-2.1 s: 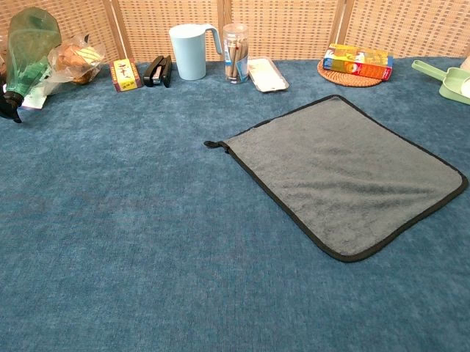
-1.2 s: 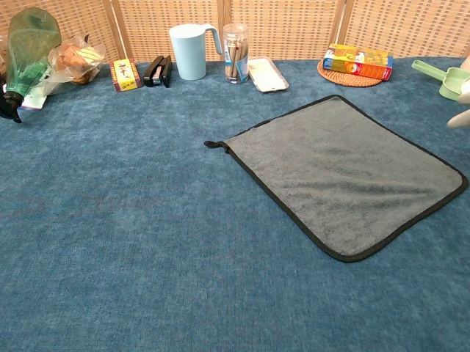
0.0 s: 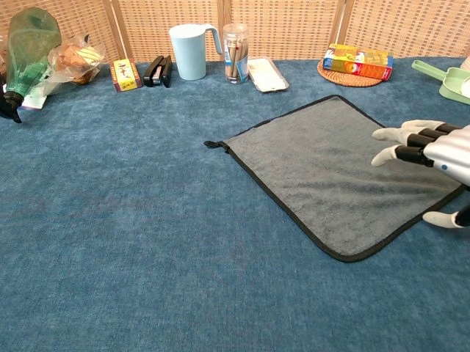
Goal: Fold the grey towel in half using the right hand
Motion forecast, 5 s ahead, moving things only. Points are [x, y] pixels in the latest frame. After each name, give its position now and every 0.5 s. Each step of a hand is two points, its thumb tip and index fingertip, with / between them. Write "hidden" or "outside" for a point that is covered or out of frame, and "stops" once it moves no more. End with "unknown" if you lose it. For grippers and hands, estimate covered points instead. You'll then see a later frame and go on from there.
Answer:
grey and blue towel: [344, 172] [344, 172] [344, 172] [342, 172] [341, 172] [340, 171] [337, 169] [333, 166] [325, 160] [316, 154] [308, 148]
right robot hand: [424, 216]/[373, 164] [420, 218]/[369, 168] [415, 218]/[365, 170] [404, 210]/[372, 185] [397, 209]/[384, 202] [393, 204]/[385, 202] [385, 195]/[377, 193] [371, 185]/[362, 183] [344, 170]/[336, 168] [321, 151]/[314, 148] [304, 132]/[298, 129]

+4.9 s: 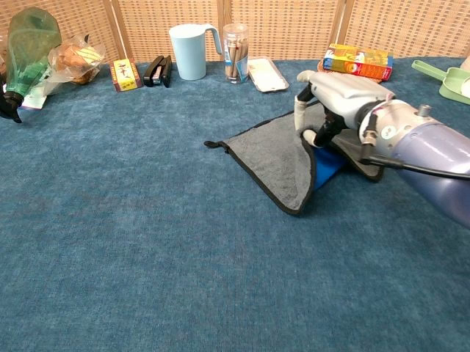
grey and blue towel: [309, 149] [303, 144] [301, 142] stops
right robot hand: [305, 133]/[300, 131] [297, 122]/[291, 118] [293, 119]/[288, 115] [290, 118]/[286, 115] [287, 117]/[283, 110] [289, 117]/[283, 91] [291, 128]/[283, 62] [298, 129]/[292, 50] [327, 155]/[310, 77] [325, 169]/[310, 91] [322, 175]/[310, 99]

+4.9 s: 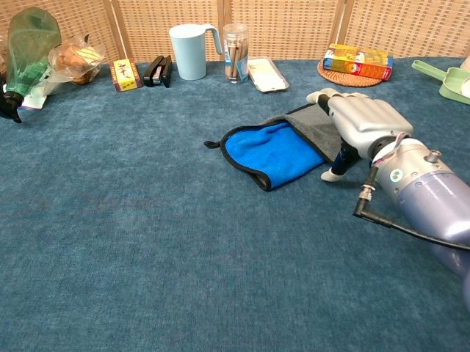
right robot hand: [322, 177]/[308, 100] [325, 169]/[317, 94] [339, 144]/[327, 103] [343, 141]/[338, 127] [336, 127]/[331, 119] [329, 109]/[324, 102] [325, 104]/[317, 89] [325, 96]/[307, 52] [336, 84]/[314, 32] [334, 81]/[311, 28] [326, 84]/[299, 33]

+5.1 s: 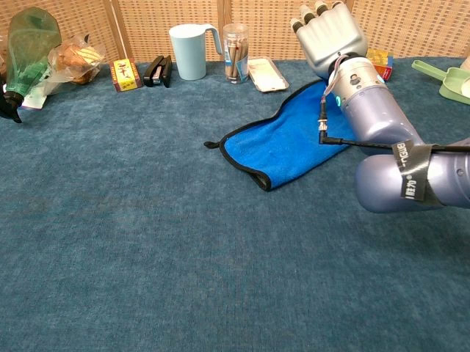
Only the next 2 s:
right robot hand: [325, 85]/[296, 34] [324, 92]/[297, 38] [319, 93]/[294, 28] [334, 81]/[327, 3] [421, 70]/[422, 0]

